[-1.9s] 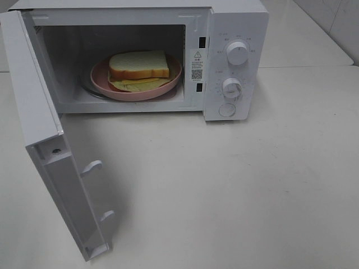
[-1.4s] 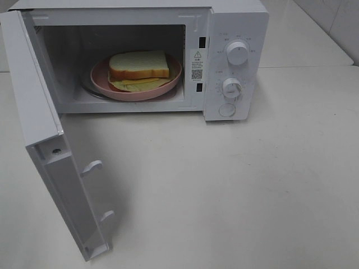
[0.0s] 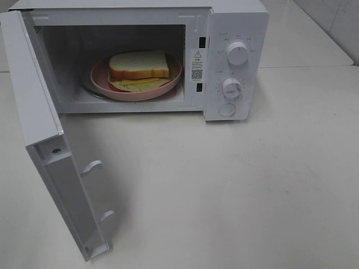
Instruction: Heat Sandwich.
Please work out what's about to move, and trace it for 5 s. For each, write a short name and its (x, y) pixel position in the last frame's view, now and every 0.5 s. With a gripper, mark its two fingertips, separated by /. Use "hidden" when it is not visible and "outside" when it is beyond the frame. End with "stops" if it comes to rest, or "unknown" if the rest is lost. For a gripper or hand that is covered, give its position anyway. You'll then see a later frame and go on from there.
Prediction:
white microwave door: (52, 131) (52, 131) (52, 131) (52, 131) (52, 131) (52, 131) (52, 131) (57, 128) (87, 109) (111, 84) (114, 70)
left gripper: outside outside outside outside outside outside outside outside (46, 85)/(50, 88) (79, 74)/(83, 77) (114, 59)/(118, 62)

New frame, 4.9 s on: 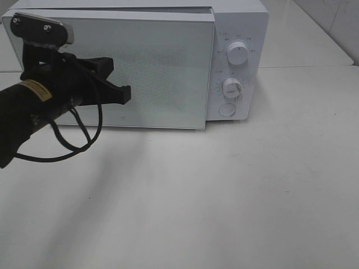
left gripper: (108, 61)/(112, 64) (139, 50)/(143, 53) (165, 47)/(169, 49) (176, 47)/(181, 49) (182, 48)/(187, 50) (168, 57)/(173, 59) (157, 104)/(161, 107) (139, 130)/(142, 133) (60, 145)/(62, 149) (19, 163)/(21, 166) outside

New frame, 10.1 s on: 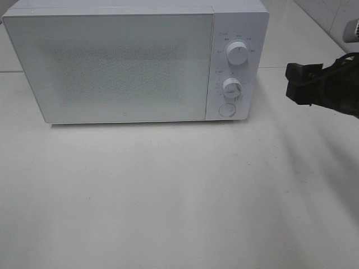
right gripper: (288, 68)/(322, 69) (263, 84)/(299, 85) (245, 86)/(283, 88) (229, 87)/(266, 88) (216, 87)/(253, 88) (215, 87)/(246, 87) (221, 87)/(242, 87) (223, 87)/(241, 87) (223, 86)/(241, 88) (225, 82)/(239, 93) (230, 79)/(234, 96)

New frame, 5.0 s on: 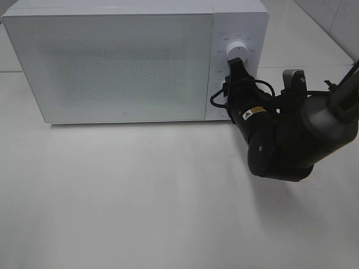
right gripper: (230, 79)/(233, 96) (234, 79)/(229, 96) (235, 79)/(228, 96) (234, 79)/(229, 96) (233, 74)/(227, 100) (232, 69)/(225, 109) (231, 72)/(228, 115) (212, 98)/(231, 134) (213, 123)/(240, 127) (262, 145)/(282, 149) (321, 166)/(332, 180)

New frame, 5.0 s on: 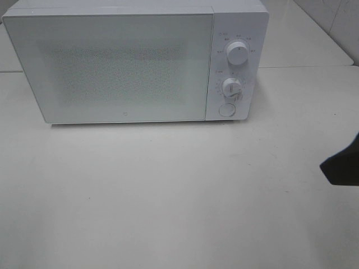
right gripper: (321, 166)/(332, 180) outside outside outside outside outside outside (350, 49)/(358, 52) (309, 50)/(339, 52) (266, 81)/(302, 84) (231, 106)/(270, 108)

